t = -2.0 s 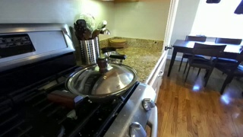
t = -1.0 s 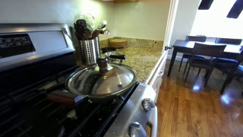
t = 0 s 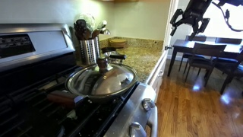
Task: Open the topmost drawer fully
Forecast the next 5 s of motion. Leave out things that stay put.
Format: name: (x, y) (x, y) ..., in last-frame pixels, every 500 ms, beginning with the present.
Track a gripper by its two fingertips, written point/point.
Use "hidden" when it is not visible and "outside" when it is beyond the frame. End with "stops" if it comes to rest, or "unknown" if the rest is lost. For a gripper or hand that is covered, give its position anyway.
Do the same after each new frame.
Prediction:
gripper: (189, 40)/(172, 35) (187, 41)/(170, 36) (187, 43)/(171, 39) (182, 52)/(168, 48) (177, 58)/(164, 55) (179, 58)/(167, 55) (179, 59)/(167, 56) (180, 67)/(168, 65) (177, 71)/(165, 68) (171, 74)/(161, 70) (171, 75)/(161, 71)

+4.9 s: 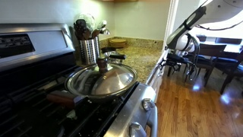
gripper: (171, 74)/(161, 71) (171, 75)/(161, 72) (170, 75)/(161, 71) (170, 75)/(161, 70) (172, 76)/(162, 72) (173, 76)/(163, 71) (172, 78)/(162, 73) (167, 77)/(160, 73) (163, 76)/(161, 75) (162, 75)/(161, 75) (165, 76)/(163, 75)

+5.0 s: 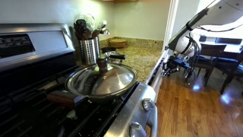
wooden spice drawer: (157, 78) (157, 78) (158, 79) (162, 81) (166, 83) (168, 84) (169, 84) (173, 86) (179, 88) (185, 90) (188, 90)
gripper: (165, 76)/(163, 75) (165, 76)/(164, 75) (167, 76)/(166, 76) (175, 78)/(174, 78) (184, 80)/(183, 80) (188, 81)/(187, 80) (188, 81)/(187, 80) (193, 82)/(192, 82) (205, 85)/(204, 84) (214, 87)/(212, 87) (222, 89)/(220, 89)

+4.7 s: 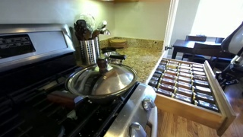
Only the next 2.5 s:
wooden spice drawer: (187, 90) (189, 91) (191, 91) stops
gripper: (217, 88)/(216, 88) (225, 90)/(223, 89) (232, 92)/(225, 89) outside/(235, 90) outside/(238, 84) outside/(234, 76)

